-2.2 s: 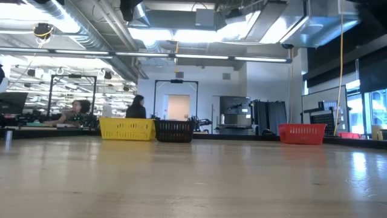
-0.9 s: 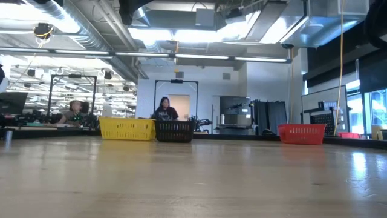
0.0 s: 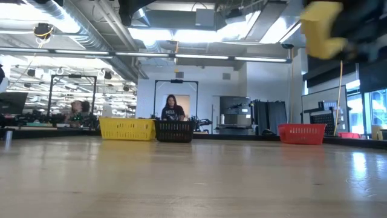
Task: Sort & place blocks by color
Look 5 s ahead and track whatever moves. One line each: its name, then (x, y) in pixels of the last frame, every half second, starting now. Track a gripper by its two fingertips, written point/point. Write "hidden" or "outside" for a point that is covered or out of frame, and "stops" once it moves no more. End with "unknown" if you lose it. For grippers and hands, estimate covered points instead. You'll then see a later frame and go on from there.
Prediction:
yellow block: (323, 30) (233, 15) (228, 9) (226, 7) (187, 77) (155, 96) (137, 112) (132, 119) hidden hidden hidden
robot's right gripper: (320, 46)/(320, 49) (233, 27)/(233, 30) (227, 18)/(227, 21) (227, 16)/(227, 19) (195, 79)/(196, 81) (155, 99)/(156, 101) (147, 95)/(152, 104) (154, 74)/(160, 87) (191, 58)/(194, 69) outside/(236, 11) outside

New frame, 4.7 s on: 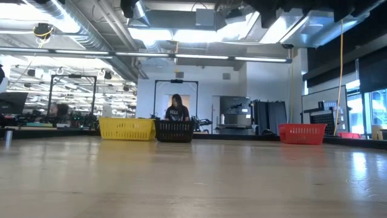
robot's left gripper: outside outside outside (98, 6)/(98, 6) (99, 37)/(99, 37) (100, 58)/(100, 58) (103, 63)/(103, 63) stops
robot's right gripper: outside outside outside outside outside outside outside (298, 24)/(298, 24) (304, 33)/(304, 33) (299, 75)/(299, 75) (297, 76)/(297, 77)

